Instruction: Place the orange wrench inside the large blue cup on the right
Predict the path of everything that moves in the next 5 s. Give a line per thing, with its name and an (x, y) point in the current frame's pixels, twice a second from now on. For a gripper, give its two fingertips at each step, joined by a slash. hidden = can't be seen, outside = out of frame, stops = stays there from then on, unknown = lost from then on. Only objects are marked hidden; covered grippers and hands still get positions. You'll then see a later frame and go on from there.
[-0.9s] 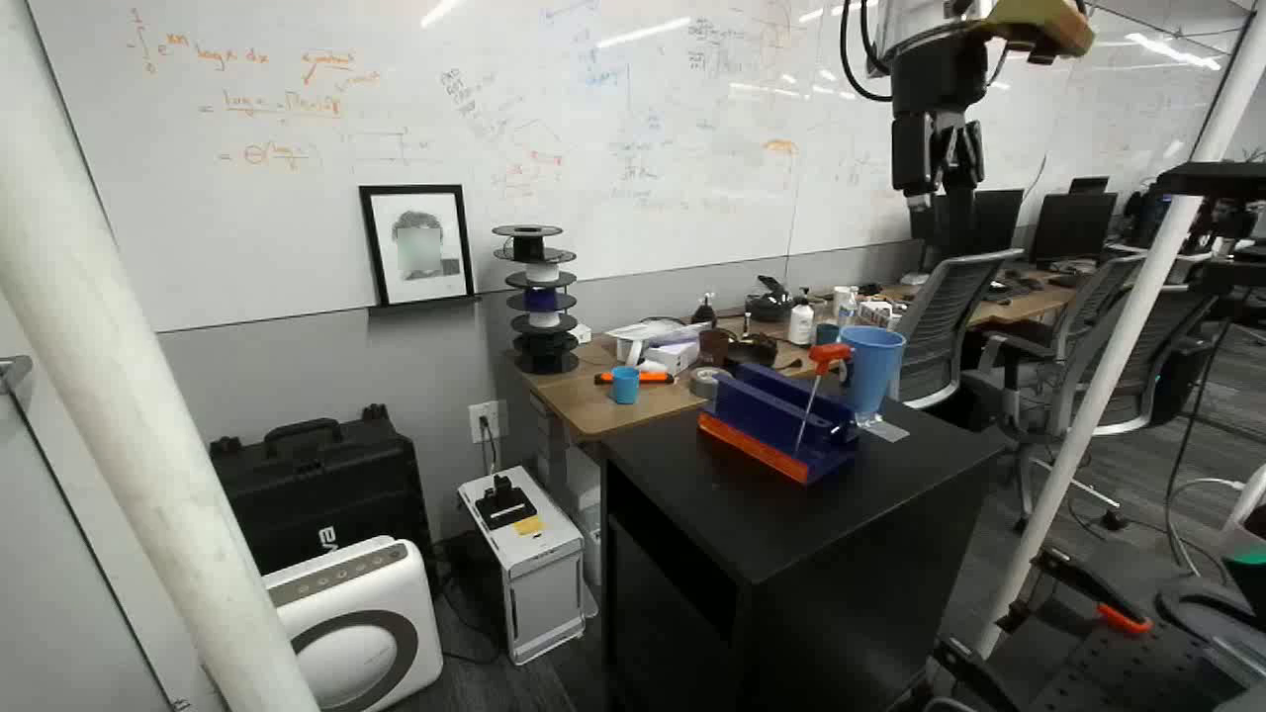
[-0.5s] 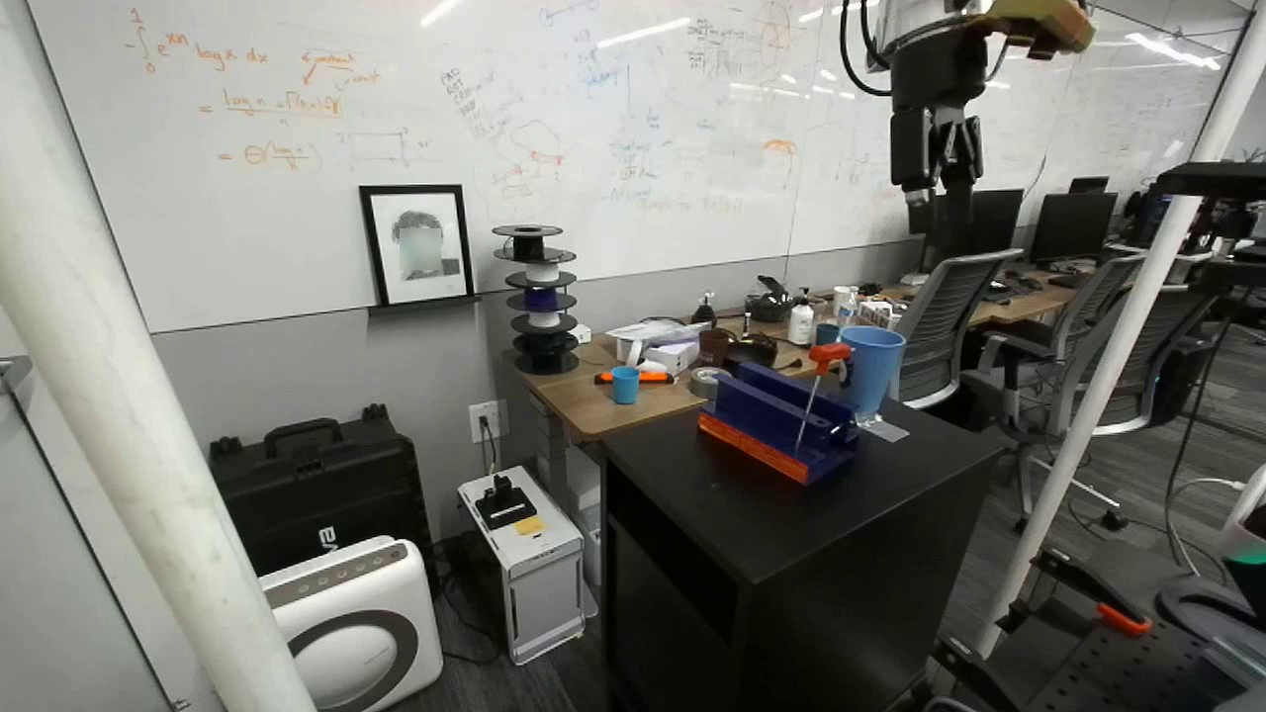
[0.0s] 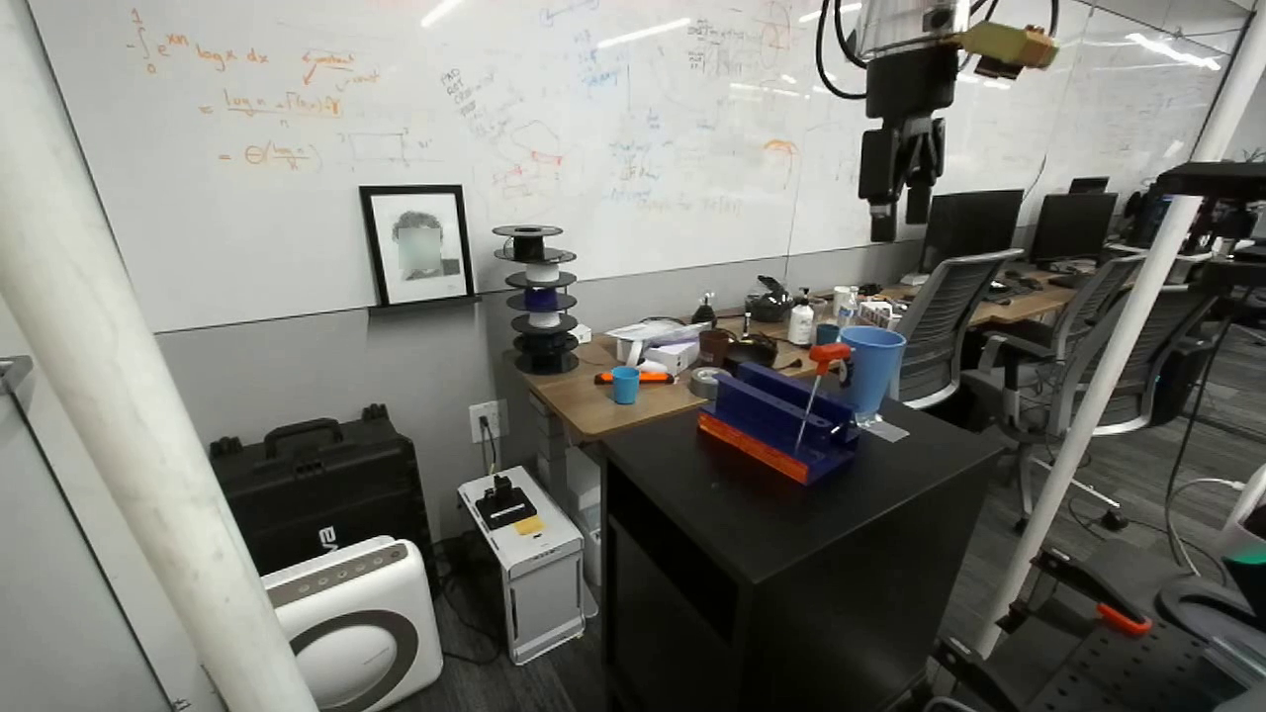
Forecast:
orange T-handle wrench: (819, 384) (819, 384) (819, 384) (819, 384) (819, 384) (817, 382) (801, 377) (803, 364) (810, 329) (842, 258) (889, 229)
gripper: (916, 225)/(885, 243) (859, 265)/(832, 294) (844, 312)/(846, 337) (862, 329)/(891, 355) (844, 329)/(877, 357) (814, 336)/(836, 357) (803, 358)/(810, 364) (806, 354)/(814, 360) (810, 319)/(818, 324) (843, 237)/(849, 242) (905, 204)/(906, 209)

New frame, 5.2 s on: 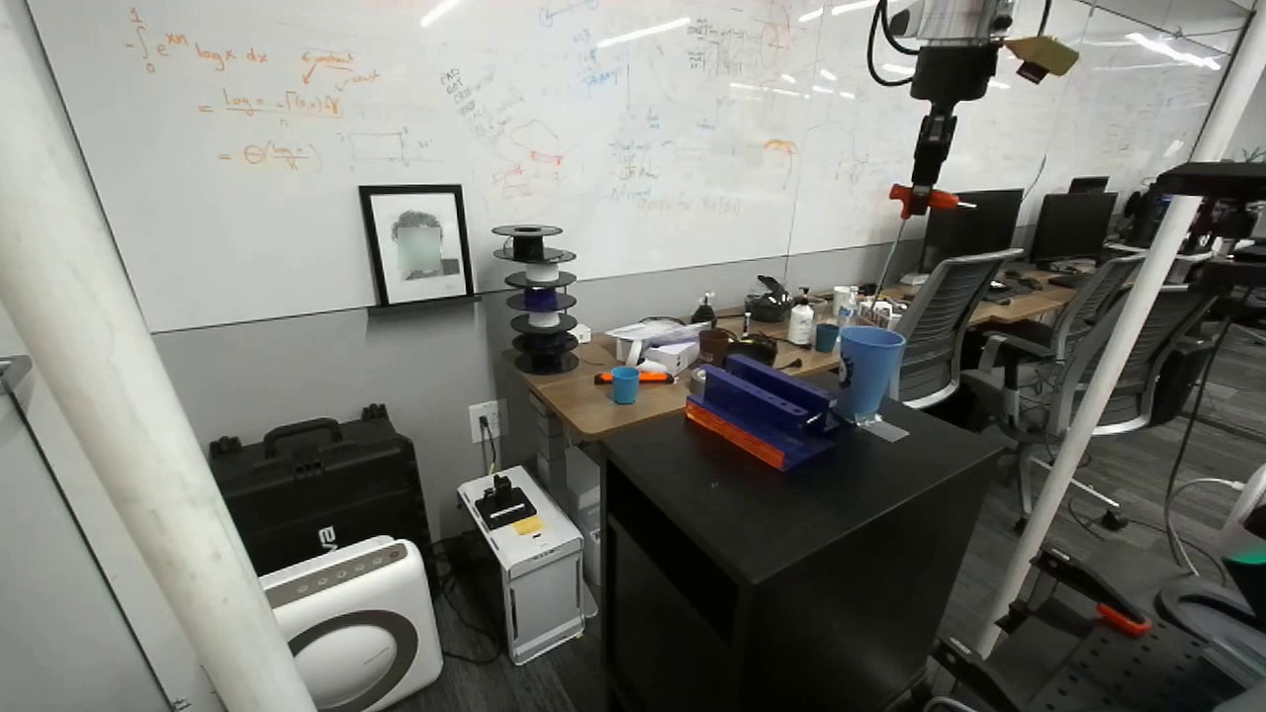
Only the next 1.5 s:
orange T-handle wrench: (908, 227) (892, 274) (876, 321) (863, 358)
gripper: (917, 211)/(916, 216) (918, 246)/(914, 250) (914, 250)/(902, 260) (918, 226)/(895, 239)

